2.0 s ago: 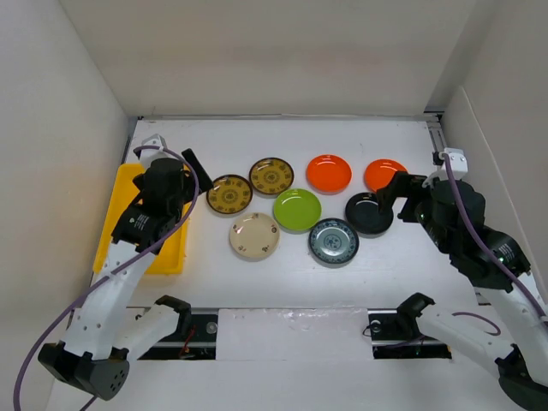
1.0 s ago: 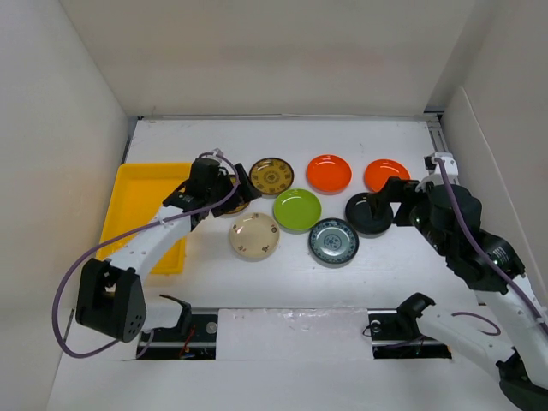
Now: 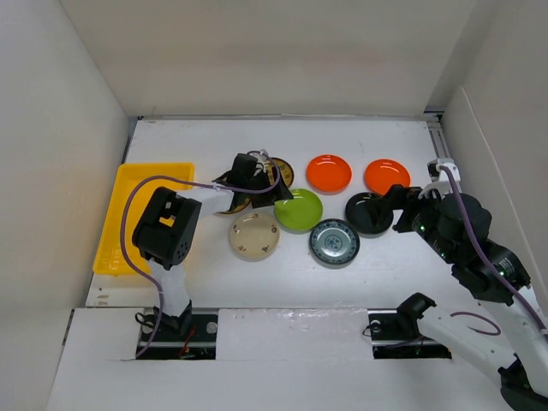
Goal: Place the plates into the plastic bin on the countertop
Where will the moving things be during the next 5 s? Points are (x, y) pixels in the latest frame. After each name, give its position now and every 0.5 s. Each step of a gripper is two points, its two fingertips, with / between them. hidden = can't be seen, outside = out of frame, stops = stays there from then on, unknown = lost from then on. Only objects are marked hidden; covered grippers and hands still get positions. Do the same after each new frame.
green plate: (299, 209) (301, 209) (303, 206) (295, 171) (196, 162) (150, 180) (158, 194) (162, 199) stops
robot's left gripper: (275, 202)/(291, 197) (279, 202)/(283, 201) (282, 202)/(282, 202) (279, 174)/(279, 174) (173, 162)/(173, 162) (135, 196)/(135, 196) (146, 207)/(152, 187) (196, 176)/(217, 156) (223, 241)/(246, 226) (231, 244)/(239, 238) (237, 238)/(237, 238)
robot's right gripper: (366, 199)/(396, 198) (370, 199)/(401, 198) (371, 200)/(402, 199) (373, 201)/(403, 201) (366, 201)/(396, 199) (355, 204)/(383, 199) (358, 204)/(385, 199) (357, 204)/(385, 199) (355, 205)/(382, 198) stops

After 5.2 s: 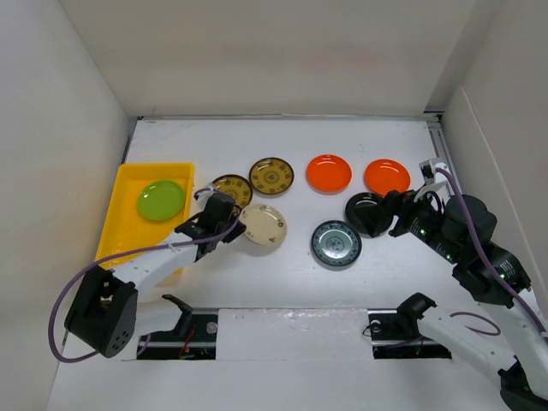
cream floral plate: (262, 224) (171, 163) (158, 188) (161, 197) (161, 199) (161, 199) (161, 199) (161, 199) (161, 199) hidden hidden
blue patterned plate: (336, 243) (336, 243) (336, 243) (336, 243) (336, 243) (336, 243) (333, 241) (241, 187) (163, 172) (157, 194) (160, 198)
robot's left gripper: (242, 226)/(242, 226) (156, 176)/(156, 176) (139, 204)/(139, 204) (140, 208)/(150, 180) (263, 197)/(289, 190) (299, 231)/(323, 230) (317, 233)/(317, 233) (248, 179)/(248, 179) (131, 191)/(131, 191) (135, 210)/(142, 185) (256, 183)/(280, 171)
robot's right gripper: (354, 206)/(380, 199) (355, 204)/(381, 196) (351, 205)/(377, 196) (352, 205)/(377, 197) (359, 199)/(386, 192) (367, 202)/(394, 195) (368, 203)/(396, 196) (367, 202)/(394, 195) (358, 199)/(385, 192) (359, 200)/(386, 191) (370, 198)/(398, 191)

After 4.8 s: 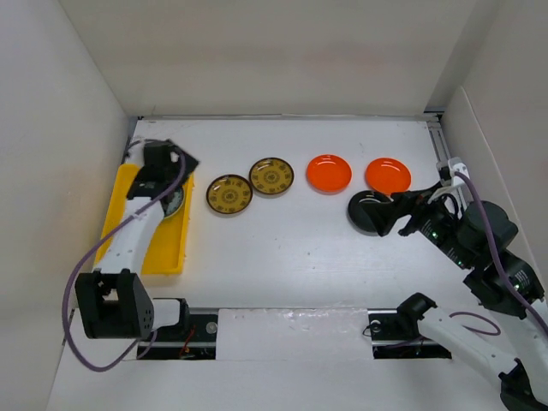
black plate: (372, 212) (372, 212) (372, 211) (366, 205) (275, 169) (152, 182) (160, 197) stops
robot's left gripper: (174, 186)/(192, 163) (315, 211)/(340, 207) (345, 205)/(359, 201) (352, 210)/(352, 210) (228, 144)/(228, 144) (135, 202)/(135, 202) (143, 214)/(150, 189) (194, 196)/(210, 174) (237, 228)/(252, 204) (228, 224)/(235, 202) (230, 216)/(232, 208)
robot's right gripper: (363, 200)/(391, 192) (377, 198)/(405, 192) (384, 203)/(411, 196) (384, 203)/(411, 196) (379, 203)/(406, 195) (361, 200)/(386, 191) (361, 201)/(386, 192) (358, 201)/(383, 192) (357, 201)/(381, 193) (360, 204)/(384, 195) (363, 206)/(387, 196)

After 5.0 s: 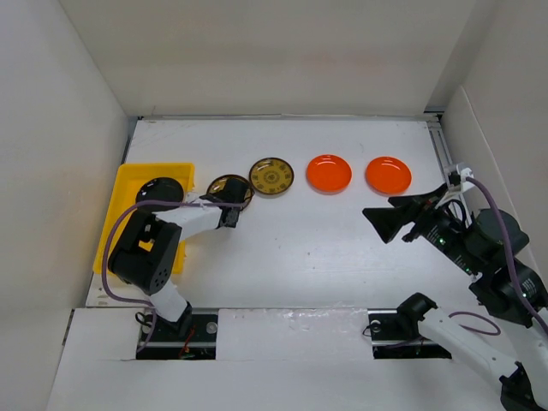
yellow patterned plate: (230, 193) (235, 189) (201, 171) (154, 180) (160, 192) (159, 196) (158, 196) (158, 196) (158, 196) (158, 196) hidden
yellow patterned plate: (271, 176) (284, 174) (284, 174) (284, 174) (284, 174) (284, 174) (281, 173) (274, 172) (208, 150) (157, 196) (158, 196)
robot's left gripper: (230, 215)/(232, 207) (230, 207)/(230, 207) (203, 161)/(203, 161) (149, 198)/(149, 198) (145, 209)/(147, 179) (246, 171)/(266, 155) (257, 180)/(268, 172) (263, 175)/(263, 175) (175, 155)/(175, 155) (141, 209)/(141, 209) (175, 182)/(191, 158)
robot's right gripper: (364, 206)/(388, 196) (371, 209)/(394, 198) (374, 211)/(399, 200) (376, 211)/(401, 200) (376, 211)/(401, 200) (374, 207)/(400, 197) stops

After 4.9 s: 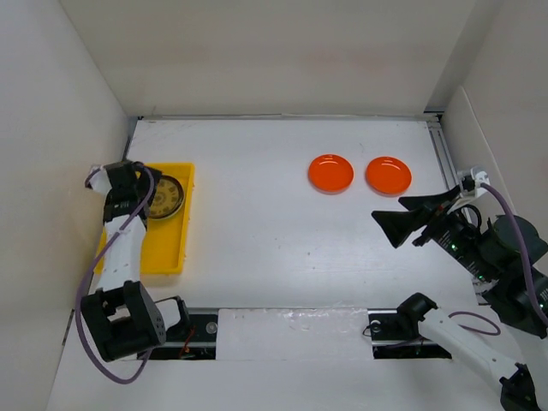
orange plate: (330, 173) (330, 173) (330, 173) (311, 177) (211, 164) (158, 194) stops
orange plate: (389, 175) (389, 175) (389, 175) (389, 175) (389, 175) (389, 175) (389, 175) (389, 175) (389, 175) (389, 175) (358, 174)
robot's left gripper: (145, 201)/(156, 174) (282, 185)/(305, 176) (304, 175)/(318, 168) (308, 174)/(308, 174) (169, 158)/(169, 158) (137, 208)/(137, 208) (162, 195)/(176, 170) (276, 195)/(302, 190) (278, 206)/(303, 204) (277, 218)/(301, 215) (270, 213)/(294, 209)
robot's right gripper: (373, 208)/(398, 196) (368, 205)/(394, 198) (375, 210)/(401, 204) (375, 212)/(402, 207) (367, 215)/(392, 208) (358, 210)/(385, 203) (354, 202)/(381, 204) (396, 185)/(413, 204) (404, 183)/(415, 200) (403, 180)/(406, 185) (386, 180)/(386, 180)

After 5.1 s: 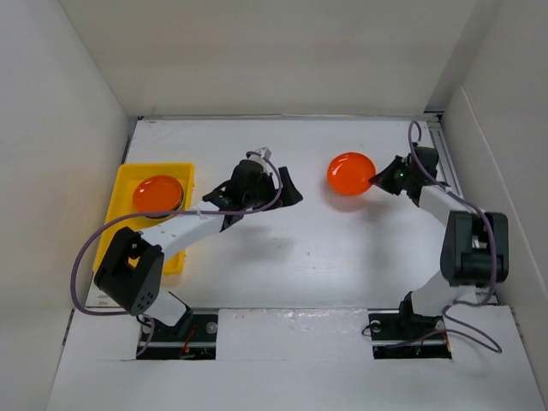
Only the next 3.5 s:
orange plate: (351, 174) (320, 182) (267, 176) (173, 176) (155, 193) stops
robot's left gripper: (277, 202)/(300, 197) (288, 186)/(310, 182) (286, 177)/(286, 177) (149, 189)/(149, 188) (141, 209)/(147, 182) (132, 198)/(148, 172) (139, 219)/(167, 203) unknown
robot's right gripper: (371, 179)/(371, 179) (340, 185)/(340, 185) (330, 180)/(342, 186) (321, 194)/(337, 198) (312, 205)/(328, 205) (319, 198)/(342, 193) (373, 198)/(402, 191) unknown

